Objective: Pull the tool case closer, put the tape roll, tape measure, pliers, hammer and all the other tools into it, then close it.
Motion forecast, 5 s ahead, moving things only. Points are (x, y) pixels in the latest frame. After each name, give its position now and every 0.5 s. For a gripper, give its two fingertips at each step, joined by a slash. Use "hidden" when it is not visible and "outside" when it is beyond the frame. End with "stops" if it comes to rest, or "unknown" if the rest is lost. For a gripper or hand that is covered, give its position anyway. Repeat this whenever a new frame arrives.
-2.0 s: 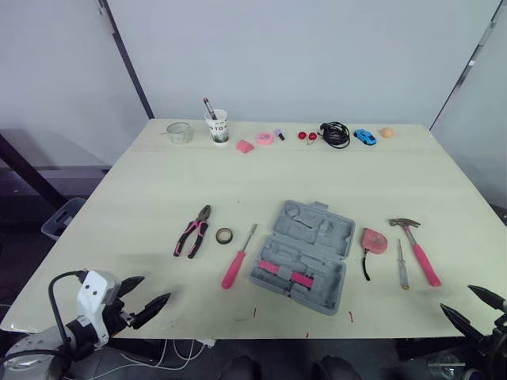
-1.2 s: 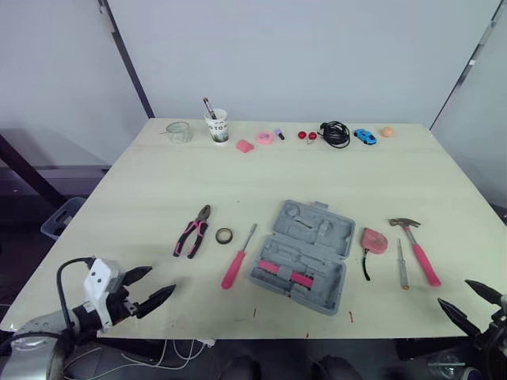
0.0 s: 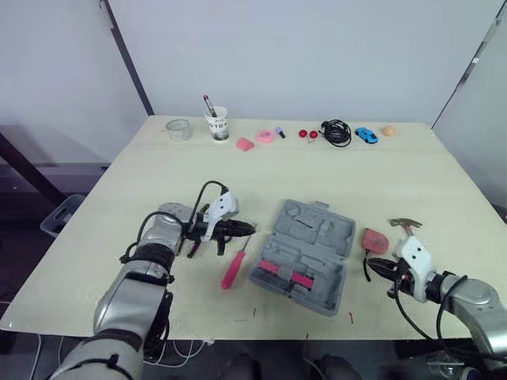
grey tool case: (305, 256) (305, 256) (305, 256) (306, 256) (307, 258) (309, 263) (308, 271) (306, 280) (303, 289) (298, 294) (299, 300)
left gripper: (254, 228)/(256, 231) (261, 232)/(263, 234) (265, 233)/(266, 235) (269, 232)/(269, 235) (273, 235)/(274, 237) (276, 241)/(276, 243) (274, 250)/(274, 252) (269, 262)/(269, 264) (265, 273)/(265, 275) (259, 281)/(259, 283) (257, 288)/(257, 291)
right gripper: (367, 263)/(368, 260) (353, 261)/(354, 259) (344, 261)/(346, 259) (342, 260)/(343, 259) (342, 262)/(344, 260) (345, 266)/(346, 263) (345, 272)/(347, 269) (344, 278)/(345, 276) (342, 285)/(343, 283) (337, 287)/(338, 285) (337, 291)/(338, 289)

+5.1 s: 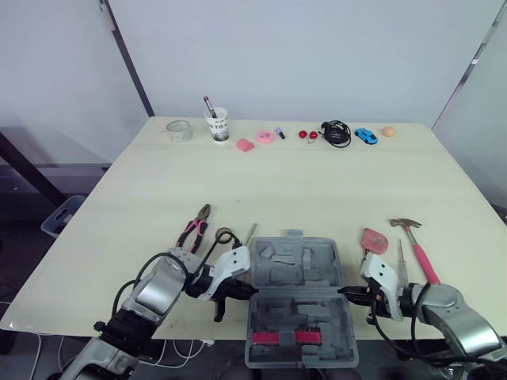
left gripper: (257, 290)/(257, 292) (261, 292)/(261, 294) (265, 292)/(265, 294) (265, 292)/(265, 294) (266, 292)/(266, 294) (266, 291)/(266, 293) (265, 290)/(265, 292) (265, 290)/(265, 292) (264, 288)/(264, 291) (255, 280)/(256, 283) (247, 272)/(247, 275)
right gripper: (337, 292)/(338, 290) (342, 298)/(342, 296) (345, 299)/(346, 297) (345, 300)/(346, 298) (346, 300)/(346, 298) (346, 300)/(347, 298) (345, 296)/(345, 294) (345, 296)/(345, 294) (347, 294)/(348, 292) (359, 285)/(360, 283) (370, 276)/(372, 274)

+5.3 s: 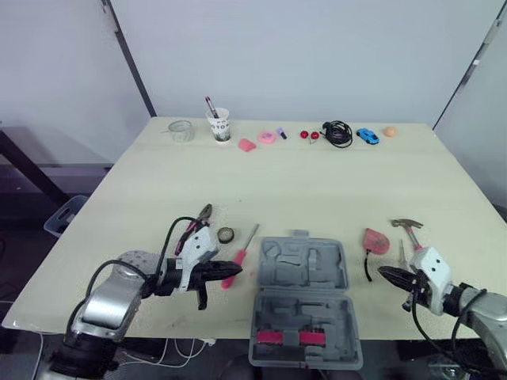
black tape roll: (226, 235) (226, 235) (226, 235) (226, 235) (226, 235) (226, 235) hidden (226, 235) (226, 233) (226, 231) (252, 226)
left gripper: (242, 267)/(242, 270) (209, 269)/(217, 279) (176, 271)/(193, 289) (155, 267)/(175, 291) (179, 241)/(186, 263) (204, 232)/(202, 253) (222, 231)/(215, 251) (229, 230)/(221, 244) (231, 229)/(224, 239) (231, 226)/(225, 237) (258, 222)/(254, 233)
right gripper: (377, 271)/(379, 268) (400, 279)/(411, 271) (423, 288)/(443, 274) (433, 292)/(458, 272) (390, 279)/(408, 252) (367, 275)/(380, 242) (359, 275)/(370, 240) (356, 272)/(366, 237) (355, 270)/(365, 235) (354, 271)/(364, 235) (364, 268)/(372, 232)

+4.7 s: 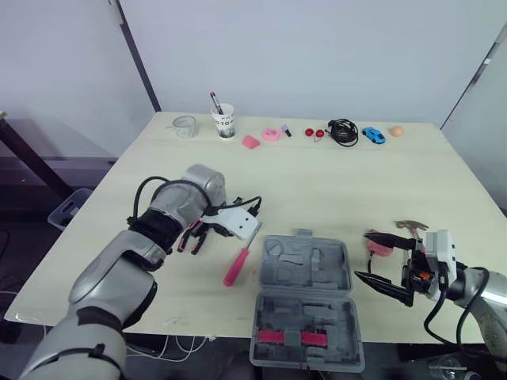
black tape roll: (227, 230) (260, 235) (273, 249) stops
left gripper: (231, 225)/(226, 236) (266, 232)/(261, 243) (278, 246)/(271, 258) (278, 244)/(272, 256) (278, 243)/(272, 254) (278, 234)/(270, 252) (277, 222)/(269, 250) (279, 229)/(275, 248) (282, 235)/(281, 246) (278, 232)/(278, 241) (272, 226)/(273, 235)
right gripper: (354, 272)/(364, 235) (365, 269)/(374, 233) (366, 272)/(376, 235) (367, 275)/(376, 237) (367, 276)/(377, 239) (368, 278)/(377, 240) (368, 279)/(377, 242) (364, 278)/(374, 241) (361, 276)/(371, 239) (361, 272)/(373, 237) (362, 268)/(376, 235)

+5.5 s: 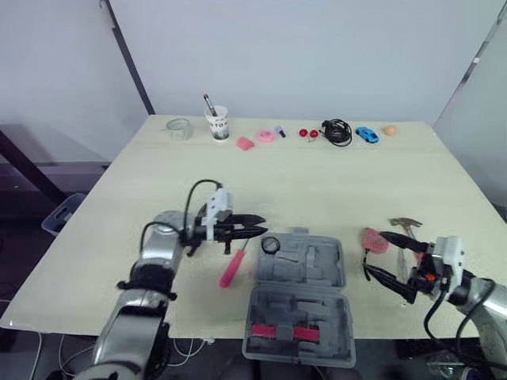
left gripper: (266, 220)/(269, 230) (199, 250)/(211, 261) (151, 275)/(178, 292) (162, 274)/(186, 294) (213, 246)/(226, 279) (250, 233)/(253, 275) (262, 231)/(261, 276) (263, 233)/(263, 278) (266, 235)/(265, 281) (270, 237)/(268, 283) (270, 236)/(268, 283)
right gripper: (363, 264)/(379, 233) (401, 272)/(426, 253) (436, 293)/(467, 281) (429, 292)/(461, 281) (378, 264)/(409, 253) (354, 256)/(380, 250) (357, 256)/(372, 252) (364, 260)/(370, 256) (365, 264)/(374, 260) (355, 264)/(370, 259) (359, 269)/(369, 266)

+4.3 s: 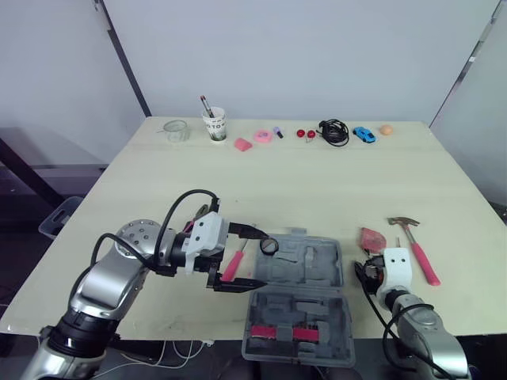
pink tape measure: (372, 241) (370, 247) (369, 253) (367, 260) (367, 278) (369, 291) stops
left gripper: (269, 237)/(268, 283) (270, 236)/(268, 283) (271, 236)/(269, 282) (272, 236)/(269, 282) (274, 241)/(266, 290) (275, 244)/(264, 294) (272, 242)/(262, 292) (266, 241)/(259, 290) (263, 242)/(256, 292) stops
right gripper: (354, 262)/(370, 256) (358, 267)/(369, 263) (361, 272)/(369, 270) (364, 277)/(368, 276) (367, 299)/(371, 298) (365, 320)/(376, 312) (366, 328)/(384, 306) (385, 318)/(390, 282) (388, 309)/(379, 268) (383, 311)/(369, 272) (376, 311)/(362, 274)

